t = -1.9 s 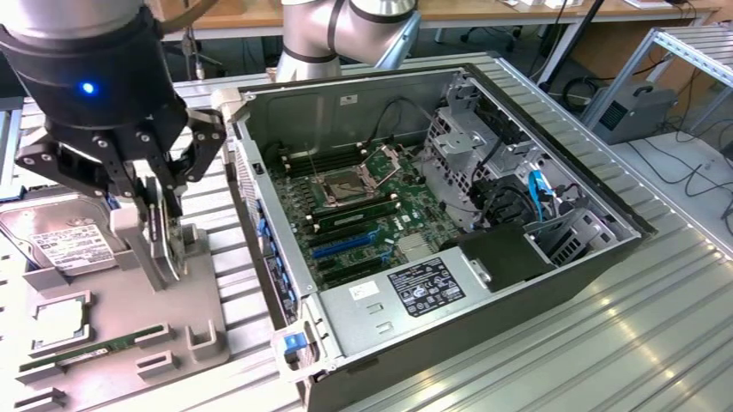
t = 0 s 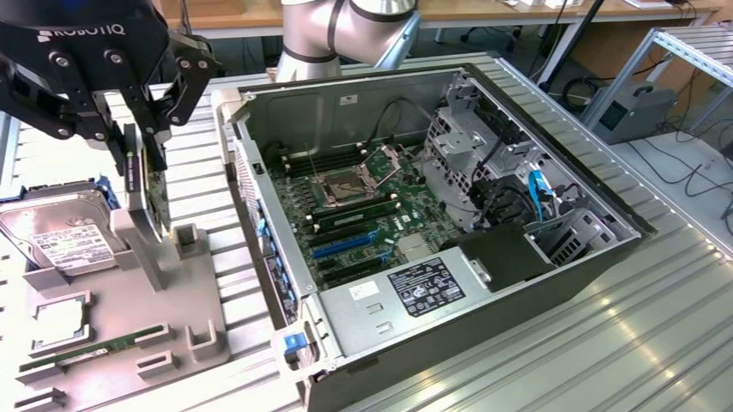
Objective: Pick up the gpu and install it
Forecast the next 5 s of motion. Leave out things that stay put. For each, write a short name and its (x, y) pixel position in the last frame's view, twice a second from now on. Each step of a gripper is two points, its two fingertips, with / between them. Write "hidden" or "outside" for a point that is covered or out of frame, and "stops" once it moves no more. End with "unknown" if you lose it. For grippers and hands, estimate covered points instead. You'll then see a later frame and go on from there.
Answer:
graphics card: (141, 174) (150, 172) (159, 170) (177, 166) (201, 161) (225, 156) (243, 152) (266, 148) (287, 144) (310, 141) (328, 138)
black Robotiq gripper: (126, 173)/(158, 167) (135, 171)/(167, 166) (144, 170)/(175, 164) (163, 167)/(192, 161) (187, 162)/(215, 157) (212, 158)/(238, 153) (230, 154)/(255, 150) (252, 151)/(277, 147) (274, 148)/(297, 143) (296, 144)/(319, 140) (314, 141)/(337, 137)

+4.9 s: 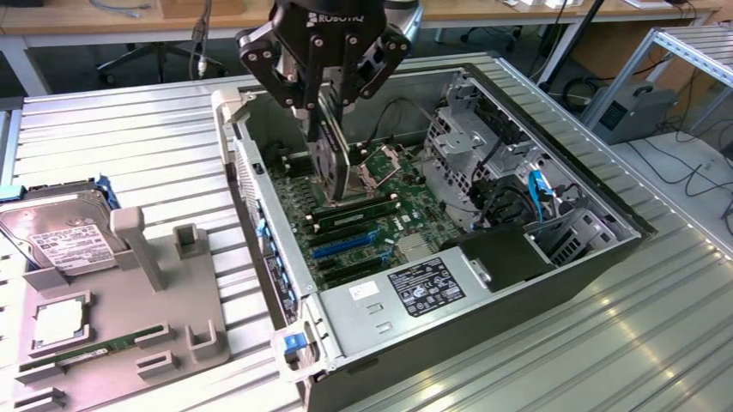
graphics card: (328, 138) (332, 138) (334, 137) (336, 137) (352, 134) (368, 130) (384, 126) (399, 122) (414, 117) (428, 112) (444, 108)
black Robotiq gripper: (314, 141)/(337, 137) (317, 140)/(340, 137) (319, 140)/(342, 136) (321, 140)/(344, 136) (339, 136)/(361, 132) (358, 133)/(378, 128) (376, 130)/(395, 124) (393, 127)/(411, 121) (410, 124)/(426, 118) (426, 121)/(441, 115) (443, 118)/(458, 111)

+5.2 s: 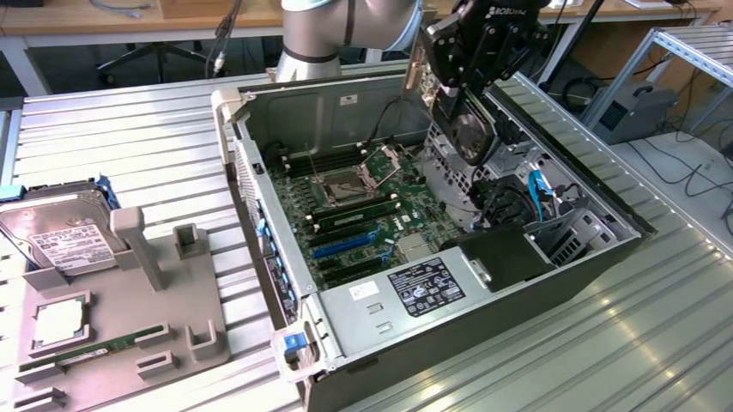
graphics card: (454, 105) (456, 104) (462, 103) (471, 101) (471, 101) (471, 101) (471, 101) (470, 101) stops
black Robotiq gripper: (452, 116)/(467, 109) (455, 116)/(470, 109) (462, 114)/(476, 107) (472, 112)/(486, 105) stops

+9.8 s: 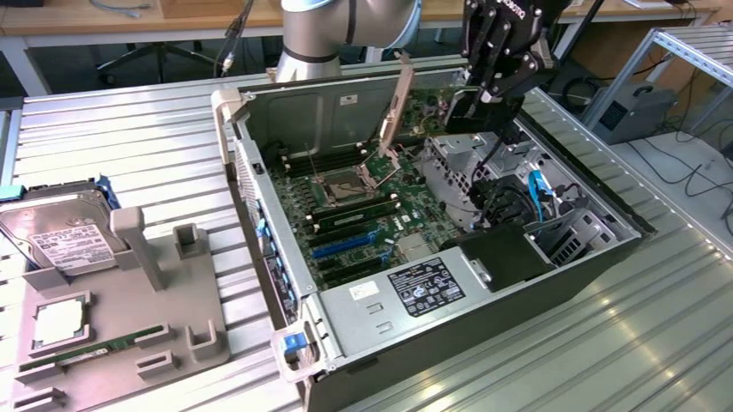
graphics card: (452, 108) (453, 110) (449, 112) (445, 114) (442, 114) (442, 114) (440, 116) (437, 119) (431, 124) (426, 129) (425, 131)
black Robotiq gripper: (481, 113)/(476, 103) (481, 115)/(476, 105) (477, 117)/(471, 107) (472, 118)/(467, 108) (470, 118)/(464, 108) (470, 118)/(464, 108) (468, 119)/(462, 109) (465, 122)/(459, 112) (459, 127)/(454, 117) (454, 132)/(448, 121) (452, 134)/(446, 123)

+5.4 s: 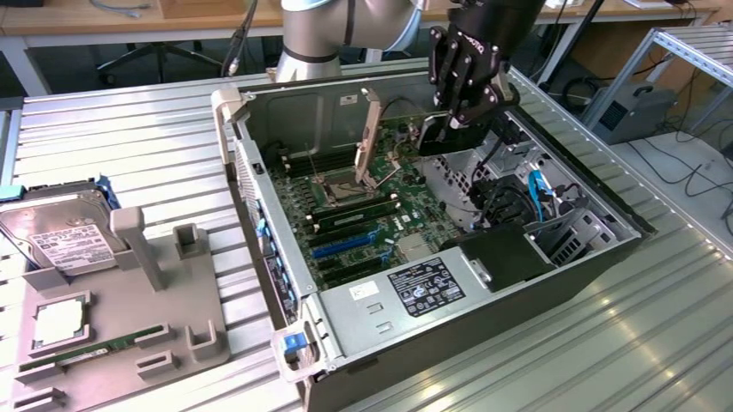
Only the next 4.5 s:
graphics card: (423, 134) (422, 135) (421, 137) (421, 138) (420, 139) (420, 141) (419, 142) (418, 145) stops
black Robotiq gripper: (450, 136)/(444, 126) (449, 138)/(444, 127) (449, 139)/(443, 129) (448, 140)/(442, 130) (447, 142)/(441, 131) (446, 143)/(440, 133) (445, 145)/(440, 134) (445, 147)/(439, 137) stops

